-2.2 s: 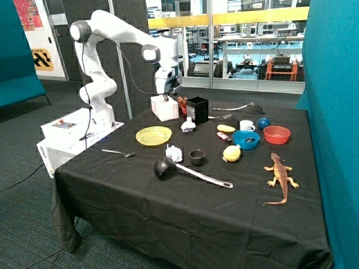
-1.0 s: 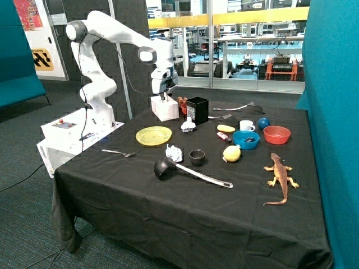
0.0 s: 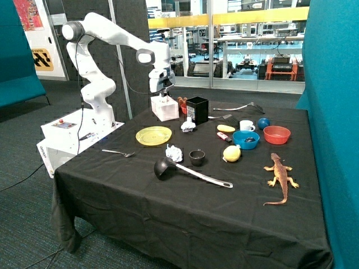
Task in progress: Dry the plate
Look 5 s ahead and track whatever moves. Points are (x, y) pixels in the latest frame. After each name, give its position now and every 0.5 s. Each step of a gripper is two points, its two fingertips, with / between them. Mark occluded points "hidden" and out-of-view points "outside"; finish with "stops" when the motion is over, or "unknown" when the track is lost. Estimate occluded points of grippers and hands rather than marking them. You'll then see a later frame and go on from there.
gripper: (165, 97)/(165, 96) (164, 98)/(167, 97) (161, 101)/(168, 97) (161, 101)/(168, 97) (161, 104)/(168, 100) (163, 104)/(168, 101) (166, 103)/(170, 100) (168, 102)/(169, 102) (167, 102)/(167, 102) (167, 100)/(167, 100) (167, 98)/(167, 97)

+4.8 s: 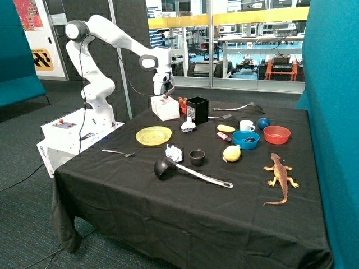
white tissue: (164, 98) (164, 96) (164, 94) (164, 93) (163, 94) (161, 96) (159, 99) (155, 107) (151, 116) (146, 125) (149, 127)
gripper: (167, 99)/(167, 99) (167, 96)/(167, 96) (167, 93)/(167, 93) (167, 90)/(167, 90) (165, 89)/(166, 89) (163, 91)/(163, 91) (161, 98)/(161, 98) (158, 106)/(158, 106) (153, 115)/(153, 115) (146, 122)/(146, 122) (147, 122)/(147, 122)

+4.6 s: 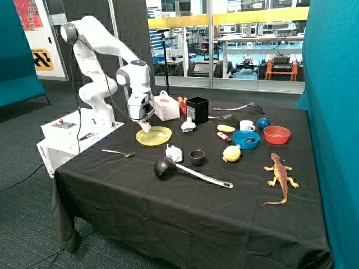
white tissue: (145, 127) (149, 127) (154, 127) (160, 130) (161, 134) (158, 137) (150, 138) (147, 136) (152, 132) (157, 130) (156, 129)
gripper: (145, 122)/(145, 122) (148, 122)/(148, 122) (155, 122)/(155, 122) (162, 126)/(162, 126) (163, 130)/(163, 130) (159, 135)/(159, 135) (148, 137)/(148, 137) (145, 134)/(145, 134) (153, 129)/(153, 129) (158, 128)/(158, 128) (158, 126)/(158, 126)

